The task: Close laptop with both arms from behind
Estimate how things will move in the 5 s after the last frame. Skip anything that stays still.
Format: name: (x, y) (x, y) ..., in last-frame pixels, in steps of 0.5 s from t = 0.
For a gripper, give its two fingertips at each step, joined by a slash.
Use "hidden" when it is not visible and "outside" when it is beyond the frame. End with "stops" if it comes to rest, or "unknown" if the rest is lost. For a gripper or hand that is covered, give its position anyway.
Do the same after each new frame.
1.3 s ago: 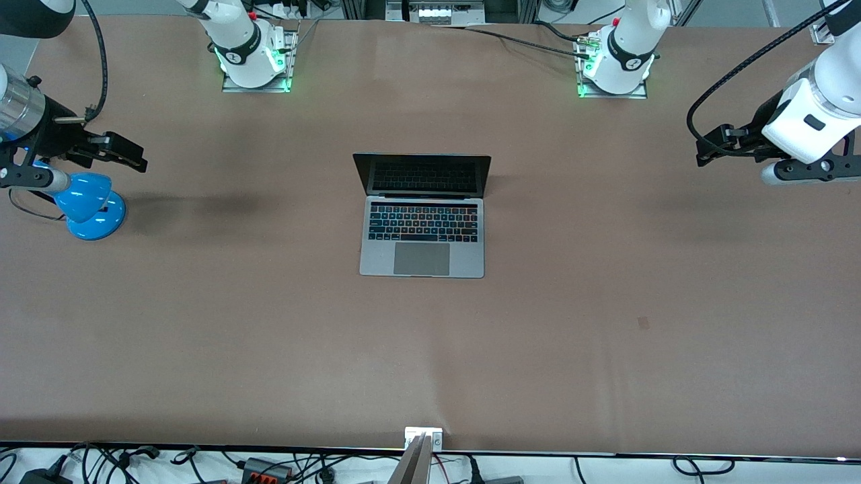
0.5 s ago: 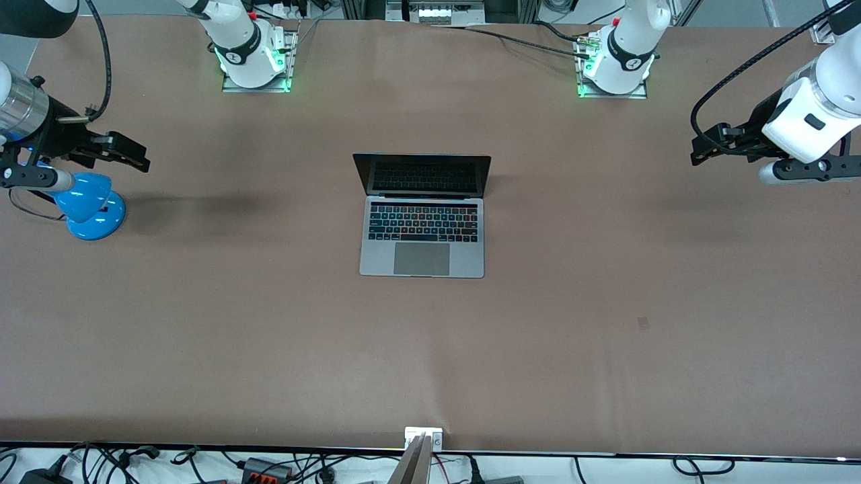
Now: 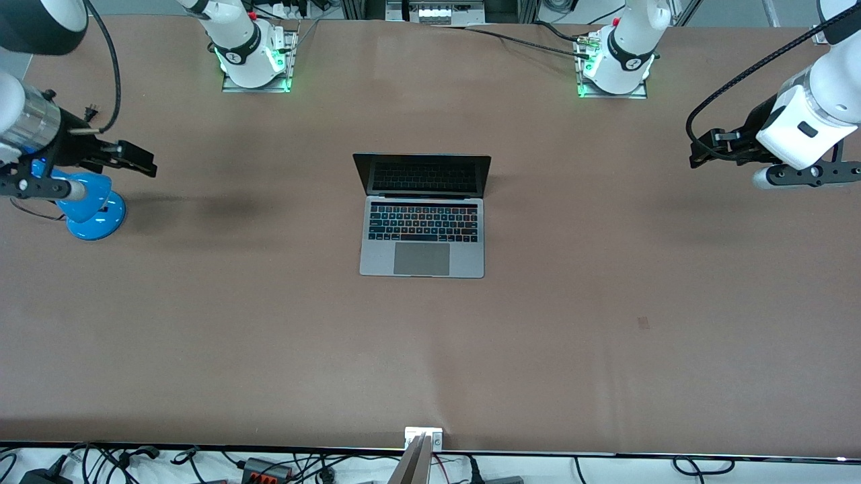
robot's left gripper: (693, 163)/(736, 161) (703, 144)/(707, 144) (667, 136)/(667, 136) (630, 143)/(630, 143) (588, 164)/(588, 165) (547, 160)/(548, 160) (510, 138)/(510, 138) (474, 125)/(475, 125) (473, 132)/(474, 132) (471, 144)/(472, 144) (471, 160)/(471, 160)
robot's right gripper: (105, 170)/(154, 173) (127, 169)/(160, 169) (155, 146)/(156, 146) (207, 113)/(207, 113) (249, 113)/(250, 113) (307, 110)/(308, 110) (349, 125)/(349, 125) (377, 133)/(377, 133) (386, 144)/(387, 144) (384, 156)/(384, 156) (379, 169)/(379, 169)

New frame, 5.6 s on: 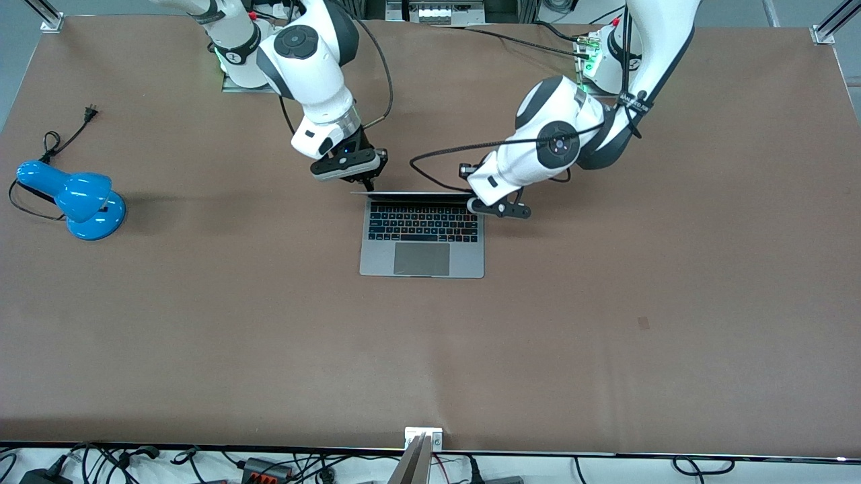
robot's left gripper: (472, 181)/(473, 181) (475, 199)/(475, 199) (472, 214)/(472, 214) (469, 230)/(469, 230) (470, 239)/(470, 239) (469, 248)/(469, 248) (469, 250)/(469, 250) (500, 256)/(500, 256) (569, 258)/(570, 258) (643, 213)/(650, 214) (685, 175)/(718, 174)
robot's right gripper: (370, 189)/(371, 189) (365, 217)/(366, 217) (370, 239)/(370, 239) (373, 253)/(373, 253) (376, 255)/(376, 254) (378, 256)/(378, 256) (379, 256)/(379, 256) (372, 257)/(372, 257) (347, 253)/(347, 253) (310, 236)/(335, 236) (224, 198)/(271, 195)

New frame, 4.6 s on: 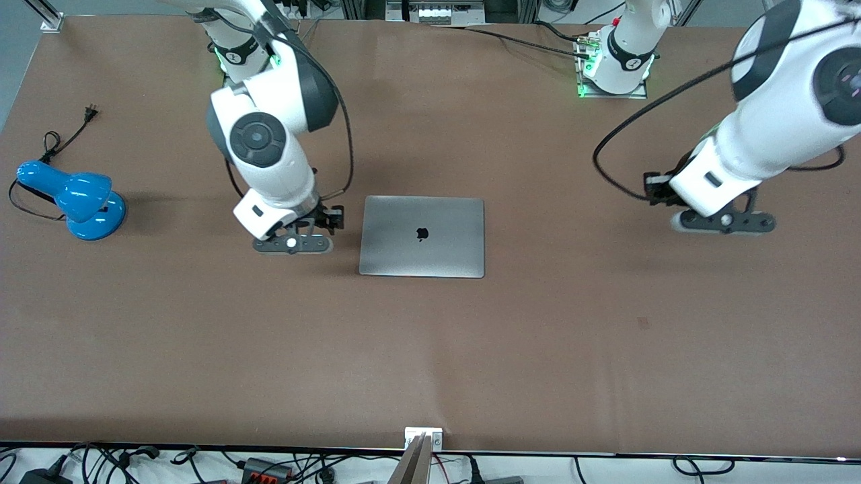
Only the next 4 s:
robot's left gripper: (654, 200)/(668, 200) (682, 170)/(722, 169) (672, 164)/(726, 163) (662, 152)/(715, 151) (695, 164)/(746, 167) (702, 167)/(753, 169) (708, 172)/(760, 172) (708, 171)/(759, 170) (707, 165)/(758, 165)
robot's right gripper: (294, 230)/(328, 229) (195, 183)/(244, 180) (78, 156)/(131, 154) (53, 154)/(106, 152) (59, 164)/(111, 162) stops

